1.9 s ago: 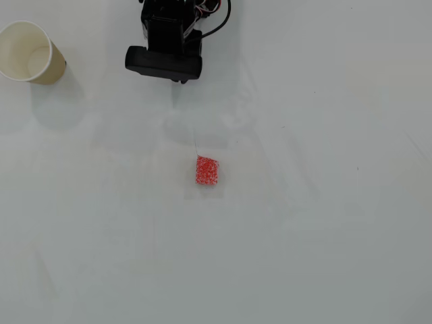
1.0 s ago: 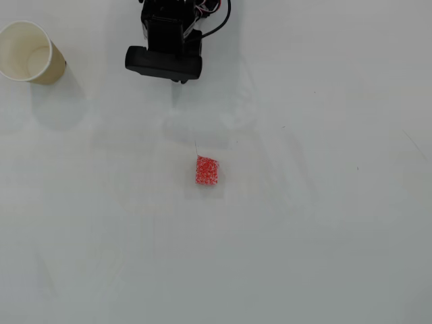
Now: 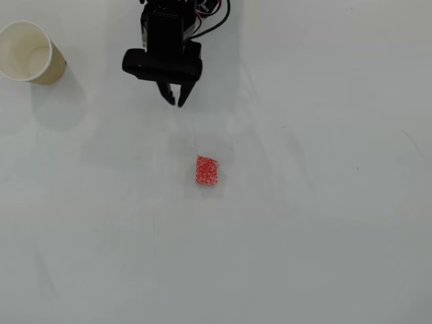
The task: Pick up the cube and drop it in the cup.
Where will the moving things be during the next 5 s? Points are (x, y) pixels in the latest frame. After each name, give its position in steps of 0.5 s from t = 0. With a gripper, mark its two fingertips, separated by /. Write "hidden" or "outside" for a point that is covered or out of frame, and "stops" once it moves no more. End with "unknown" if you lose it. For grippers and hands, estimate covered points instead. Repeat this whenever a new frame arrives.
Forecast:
gripper: (176, 106)/(176, 106) (169, 126)/(169, 126) (170, 126)/(170, 126) (192, 127)/(192, 127) (204, 126)/(201, 126) (206, 126)/(164, 130) (213, 125)/(170, 131) (220, 133)/(177, 141) (220, 141)/(178, 148) (227, 151)/(186, 159) (228, 164)/(187, 172)

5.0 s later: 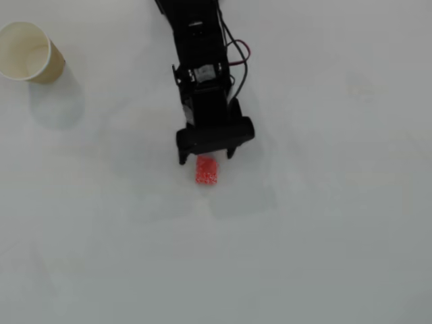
red speckled cube: (207, 170) (207, 170) (203, 172) (202, 172) (202, 172) (202, 172) (202, 172) (203, 171) (204, 171) (200, 166) (171, 151)
gripper: (228, 164)/(187, 172) (220, 170)/(180, 176) (213, 170)/(172, 174) (228, 177)/(187, 184) (226, 176)/(185, 183) (221, 179)/(181, 184) (216, 180)/(188, 183) (213, 179)/(199, 180) (213, 179)/(199, 180) (213, 177)/(199, 178) (182, 163)/(167, 162)

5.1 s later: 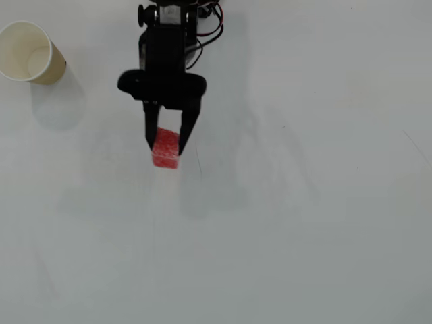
red speckled cube: (165, 148) (112, 126) (71, 101) (50, 74) (30, 49) (24, 36) (28, 33) (21, 33) (14, 34) (13, 32) (16, 31)
gripper: (175, 160)/(160, 159) (116, 139)/(102, 133) (75, 117)/(62, 108) (47, 89)/(37, 78) (27, 64)/(18, 50) (20, 50)/(13, 36) (23, 46)/(17, 33) (12, 45)/(5, 31) (6, 48)/(0, 34) (6, 47)/outside (8, 46)/(0, 27)

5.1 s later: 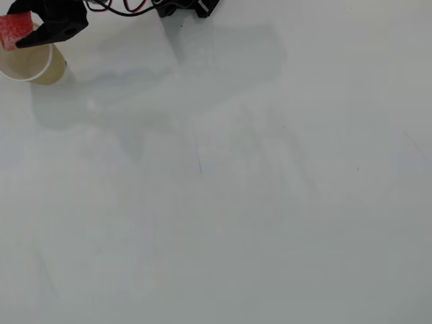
red speckled cube: (16, 30) (21, 38) (25, 46) (36, 60) stops
gripper: (10, 46)/(2, 27) (12, 46)/(4, 28) (14, 50)/(1, 22) (14, 49)/outside (14, 49)/outside (16, 49)/(16, 49) (35, 80)/(35, 80) (109, 134)/(109, 134) (166, 125)/(166, 125) (183, 93)/(183, 93) (185, 84)/(185, 84)

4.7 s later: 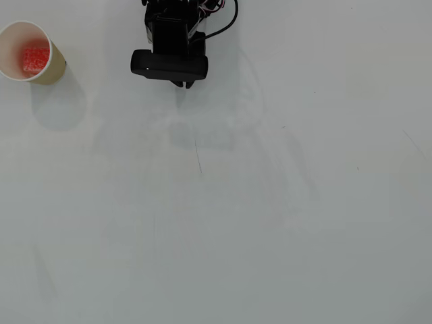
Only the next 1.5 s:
gripper: (185, 84)/(185, 84) (187, 84)/(187, 84) (195, 82)/(195, 82) (188, 83)/(188, 83)

